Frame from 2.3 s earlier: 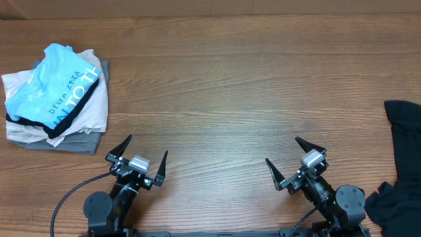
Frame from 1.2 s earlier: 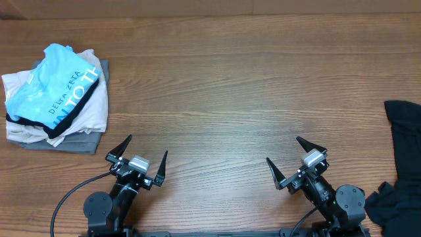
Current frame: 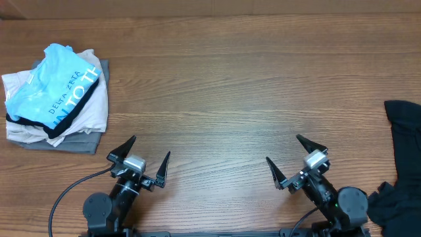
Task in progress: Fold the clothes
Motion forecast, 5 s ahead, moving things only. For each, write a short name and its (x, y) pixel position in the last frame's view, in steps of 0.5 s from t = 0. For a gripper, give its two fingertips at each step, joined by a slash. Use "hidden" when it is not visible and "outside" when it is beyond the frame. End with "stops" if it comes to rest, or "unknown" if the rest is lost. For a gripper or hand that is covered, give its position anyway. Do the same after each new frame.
black shirt: (407, 174) (407, 174) (407, 174) (407, 174) (407, 174) (407, 174) (359, 151) (312, 127) (284, 113) stops
robot's left gripper: (135, 137)/(168, 151) (124, 123)/(161, 139) (124, 102)/(156, 102) (127, 105)/(158, 104) (137, 103)/(165, 103) (141, 102)/(168, 103) (141, 101)/(168, 102) (128, 102)/(159, 102) (144, 99)/(164, 101) (210, 109)/(221, 113) (214, 129)/(217, 130)
robot's right gripper: (267, 158)/(296, 136) (275, 147)/(305, 126) (267, 99)/(298, 93) (340, 65)/(367, 84) (395, 79)/(407, 106) (389, 102)/(399, 122) (355, 91)/(355, 92) (233, 101)/(239, 101) (253, 82)/(271, 82) (314, 88)/(330, 102) (307, 89)/(326, 103)

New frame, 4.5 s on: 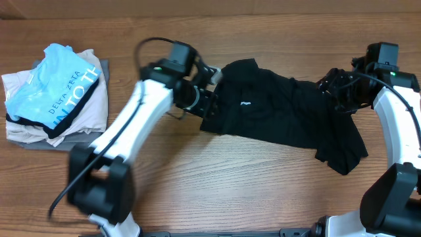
black shirt: (284, 113) (284, 113) (284, 113) (284, 113) (284, 113) (285, 113) (295, 116) (295, 116) (295, 115) (296, 114) (283, 112)
robot's left gripper: (210, 109)/(221, 113) (214, 129)/(217, 130) (205, 136)/(205, 136) (176, 127)/(177, 127) (196, 115)/(215, 113) (220, 120)/(238, 128) (223, 124)/(223, 124) (204, 125)/(204, 125) (229, 118)/(239, 123) (238, 132)/(238, 132) (202, 127)/(202, 127)
robot's right gripper: (314, 88)/(330, 102) (307, 89)/(326, 103) (298, 110)/(310, 115) (355, 103)/(355, 103) (308, 91)/(325, 100) (301, 113)/(312, 117) (313, 110)/(325, 116) (321, 115)/(321, 116) (314, 99)/(325, 105) (322, 117)/(323, 117) (345, 94)/(346, 94)

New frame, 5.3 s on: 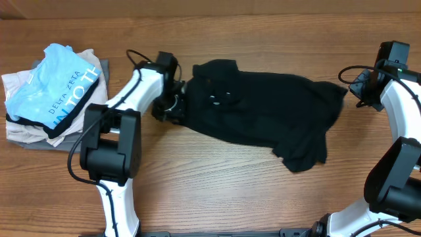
black shirt: (262, 110) (250, 111) (246, 111) stops
robot's left gripper: (177, 120)/(178, 120) (163, 102)/(173, 102) (191, 92)/(208, 94) (213, 109)/(226, 107) (212, 103)/(224, 103) (204, 107)/(211, 108) (217, 101)/(228, 103) (228, 104)/(238, 106) (227, 101)/(237, 103) (230, 102)/(239, 104) (230, 103)/(231, 103)
robot's right gripper: (363, 94)/(365, 95) (329, 90)/(341, 99) (277, 91)/(294, 96) (311, 95)/(324, 104) stops

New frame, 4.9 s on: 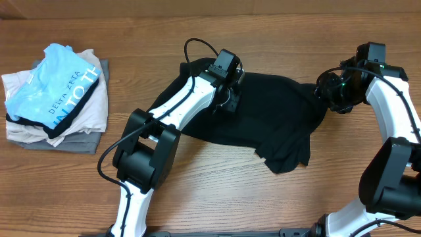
black shirt: (246, 111) (238, 107) (229, 102) (228, 101) (228, 101) (230, 93) stops
robot's left gripper: (228, 103)/(233, 104) (209, 95)/(209, 95) (168, 76)/(168, 76) (167, 77)/(168, 77) (164, 80)/(164, 80) (152, 76)/(153, 76) (154, 73)/(154, 73) (156, 74)/(156, 74) (156, 74)/(156, 74) (156, 76)/(156, 76) (148, 76)/(148, 76)
robot's right gripper: (310, 94)/(324, 103) (311, 101)/(325, 111) (305, 103)/(318, 113) (278, 121)/(292, 131) (287, 121)/(287, 121) (357, 77)/(366, 94) (287, 119)/(298, 129) (251, 127)/(260, 134) (255, 133)/(260, 138) (259, 134)/(260, 134) (311, 116)/(311, 116)

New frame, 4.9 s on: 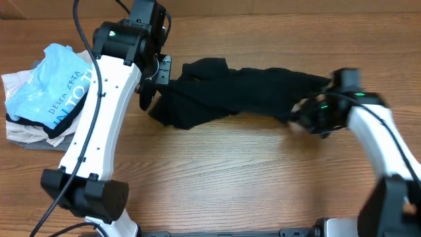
black shirt: (233, 93) (230, 97) (229, 103) (228, 105) (228, 105) (228, 105) (228, 105) (228, 105) (228, 105) (227, 101) (229, 90)
robot's left gripper: (151, 77)/(151, 77) (138, 82)/(138, 82) (155, 94)/(155, 94) (161, 98)/(161, 98) (162, 96)/(162, 96) (162, 96)/(162, 96) (162, 96)/(162, 96) (162, 96)/(162, 96) (163, 97)/(163, 97) (160, 93)/(160, 93) (142, 64)/(142, 64)
robot's right gripper: (296, 121)/(296, 121) (331, 116)/(331, 116) (309, 110)/(309, 111) (302, 106)/(307, 110) (299, 109)/(304, 113) (284, 111)/(290, 115) (279, 109)/(287, 113) (283, 105)/(290, 109) (284, 108)/(284, 108) (319, 95)/(319, 95) (330, 83)/(330, 83)

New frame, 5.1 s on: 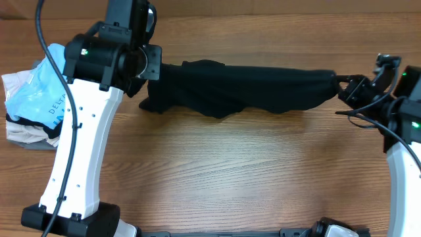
black shirt: (229, 87) (227, 98) (226, 106) (236, 110) (244, 116) (246, 109) (251, 109) (255, 110) (257, 111) (256, 111) (253, 111)
robot's left gripper: (140, 61)/(141, 61) (105, 41)/(105, 41) (85, 64)/(85, 64) (77, 87)/(78, 87) (76, 88)/(76, 88) (95, 78)/(95, 78) (63, 104)/(63, 104) (165, 15)/(169, 16) (155, 41)/(187, 48) (157, 77)/(184, 80) (176, 111)/(182, 111)
robot's right gripper: (335, 79)/(335, 79) (380, 49)/(380, 50) (388, 52)/(388, 52) (403, 70)/(403, 70) (401, 79)/(401, 79) (392, 67)/(392, 67) (397, 86)/(397, 86) (364, 32)/(364, 32) (352, 50)/(363, 65) (343, 69)/(355, 83) (333, 70)/(346, 83)

